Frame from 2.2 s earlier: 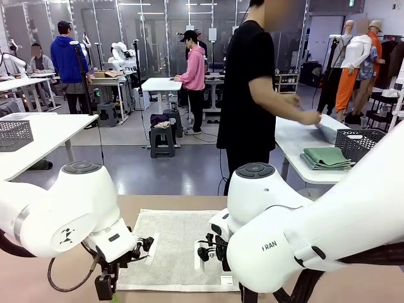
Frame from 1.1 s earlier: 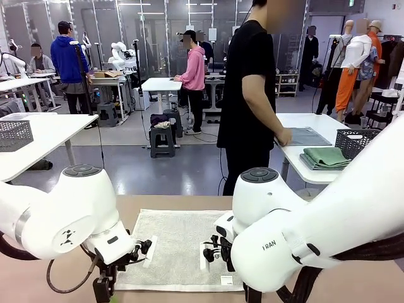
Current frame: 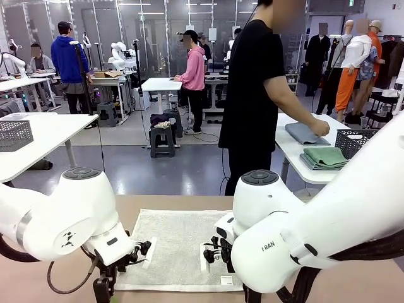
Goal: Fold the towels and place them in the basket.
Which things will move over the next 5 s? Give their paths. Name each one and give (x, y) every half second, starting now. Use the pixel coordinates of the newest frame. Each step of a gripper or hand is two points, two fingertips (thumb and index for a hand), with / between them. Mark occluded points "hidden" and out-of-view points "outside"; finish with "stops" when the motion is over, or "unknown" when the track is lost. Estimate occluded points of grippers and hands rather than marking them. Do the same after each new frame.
white towel: (183, 251) (183, 251) (183, 251) (183, 251) (183, 251) (183, 251) (183, 251) (183, 250) (183, 243) (183, 241) (183, 238)
hand on the left: (326, 128)/(326, 134) (328, 133)/(330, 138) (330, 137)/(333, 142) (331, 139)/(333, 143) (324, 137)/(323, 143) (308, 134)/(306, 140) (294, 132)/(291, 139) (292, 134)/(289, 141) (294, 137)/(292, 143) (300, 136)/(298, 142) (305, 135)/(304, 141)
hand on the right: outside outside (300, 121)/(304, 125) (300, 121)/(304, 125) outside outside (292, 115)/(300, 114) (306, 111)/(314, 111) (311, 126)/(321, 128) outside outside
robot's left gripper: (113, 302)/(123, 276) (114, 300)/(123, 274) (116, 294)/(122, 275) (117, 290)/(121, 278) (118, 282)/(119, 279) (118, 282)/(119, 280) (118, 282)/(119, 280) (119, 278)/(119, 276) (120, 259)/(121, 257) (121, 254)/(121, 252) (121, 254)/(122, 252)
robot's right gripper: (244, 284)/outside (243, 282)/outside (243, 283)/outside (243, 287)/(245, 300) (243, 290)/(243, 291) (243, 288)/(244, 290) (243, 288)/(244, 290) (242, 283)/(243, 285) (241, 259)/(241, 261) (239, 252)/(239, 254) (239, 252)/(239, 254)

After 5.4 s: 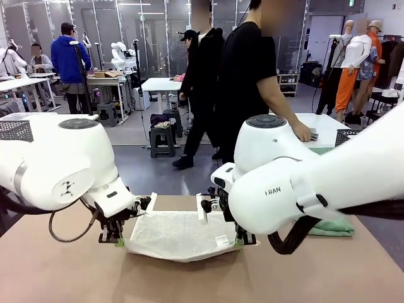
white towel: (183, 236) (183, 232) (184, 229) (184, 227) stops
blue-gray towel: (306, 134) hidden hidden hidden (329, 150) (326, 152) stops
hand on the left: (310, 134)/(309, 141) outside outside outside (344, 157)/(346, 163) (323, 161)/(326, 168) (275, 167)/(278, 173) (260, 168)/(262, 173) (264, 166)/(267, 171) (265, 166)/(269, 171) outside
robot's left gripper: (120, 247)/(120, 245) (122, 224)/(123, 223) (131, 211)/(132, 209) (135, 206)/(136, 205) (136, 205)/(137, 204) (141, 202)/(141, 201) (143, 206)/(144, 204) (140, 205)/(144, 196) (130, 192)/(135, 182) (111, 180)/(118, 166) (96, 184)/(104, 168)
robot's right gripper: (239, 246)/(239, 248) (238, 222)/(238, 223) (233, 212)/(234, 214) (233, 212)/(233, 213) (235, 212)/(235, 213) (233, 211)/(234, 212) (230, 209)/(231, 212) (230, 201)/(233, 212) (232, 190)/(234, 205) (240, 192)/(234, 207) (252, 196)/(235, 207)

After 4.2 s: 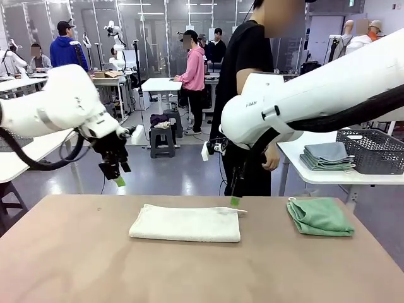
blue-gray towel: (326, 151) (326, 151) (326, 151) (326, 151) (325, 151) (322, 149) hidden hidden (332, 81) hidden hidden
stack of green and gray towels: (327, 160) (327, 160) (327, 160) (327, 160) (326, 160) (322, 158) hidden hidden (332, 87) hidden hidden
dark plastic basket: (372, 151) (372, 151) (372, 151) (370, 150) (355, 140) hidden hidden hidden hidden (314, 128) (314, 128)
hand on the left: (264, 165)/(269, 170) (266, 166)/(269, 171) outside (322, 160)/(322, 169) (331, 161)/(330, 170) (329, 159)/(327, 168) outside outside (335, 84)/(338, 90) outside outside
hand on the right: outside outside (335, 137)/(345, 133) (333, 137)/(342, 132) outside outside outside outside (296, 116)/(305, 113) (294, 116)/(302, 114) outside
robot's left gripper: (123, 185)/(129, 172) (103, 181)/(111, 165) (93, 186)/(102, 169) (85, 189)/(94, 173) stops
robot's right gripper: (235, 188)/(234, 203) (246, 195)/(235, 209) (252, 195)/(233, 205) (249, 197)/(230, 206) (250, 195)/(228, 204) (247, 200)/(218, 200) (246, 211)/(218, 207) (246, 219)/(220, 215) (245, 220)/(220, 216) (245, 222)/(220, 218) (244, 225)/(219, 222)

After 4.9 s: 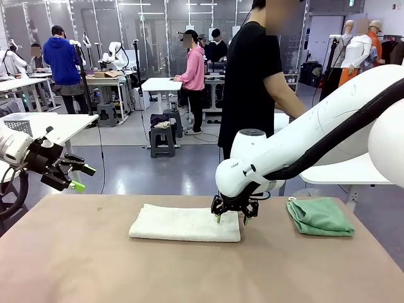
white towel: (186, 224) (186, 224) (187, 224) (188, 224) (191, 224) (204, 222) (211, 219) (203, 219) (190, 219) (184, 219) (184, 219)
hand on the left: outside outside outside outside outside outside outside (237, 165)/(242, 169) (220, 167)/(225, 171) outside outside
robot's right gripper: (244, 225)/(219, 222) (241, 226)/(218, 224) (238, 227)/(223, 225) (232, 225)/(227, 225) (230, 225)/(228, 225) (245, 218)/(243, 219) (249, 206)/(247, 206) (229, 198)/(227, 198) (192, 201)/(190, 201) (178, 204)/(176, 204) (180, 207)/(174, 207)

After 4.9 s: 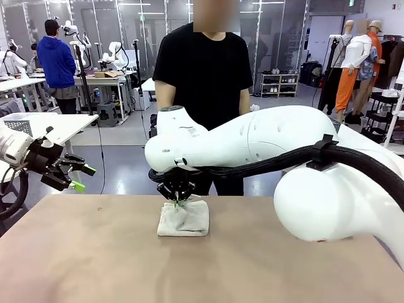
robot's right gripper: (180, 207)/(175, 207) (182, 204)/(166, 204) (190, 192)/(169, 190) (229, 193)/(202, 190) (243, 195)/(216, 190) (241, 195)/(215, 190) (241, 195)/(215, 190) (241, 195)/(214, 191) (227, 210)/(202, 205) (214, 214)/(189, 208) (214, 216)/(189, 211)

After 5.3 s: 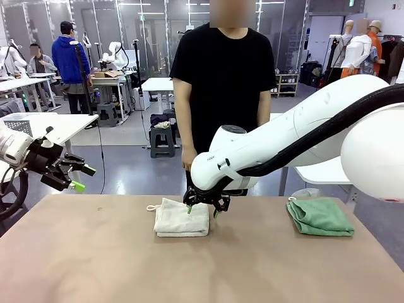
white towel: (182, 218) (182, 218) (182, 218) (182, 219) (182, 219) (188, 219) (193, 220) (222, 212) (266, 200) (293, 191) (303, 187)
robot's right gripper: (213, 217)/(189, 212) (211, 219)/(192, 215) (208, 219)/(195, 216) (203, 219)/(198, 218) (202, 219)/(200, 218) (202, 219)/(200, 219) (205, 216)/(203, 216) (243, 195)/(241, 195) (281, 181)/(279, 181) (298, 169)/(296, 168) (308, 165)/(306, 165)

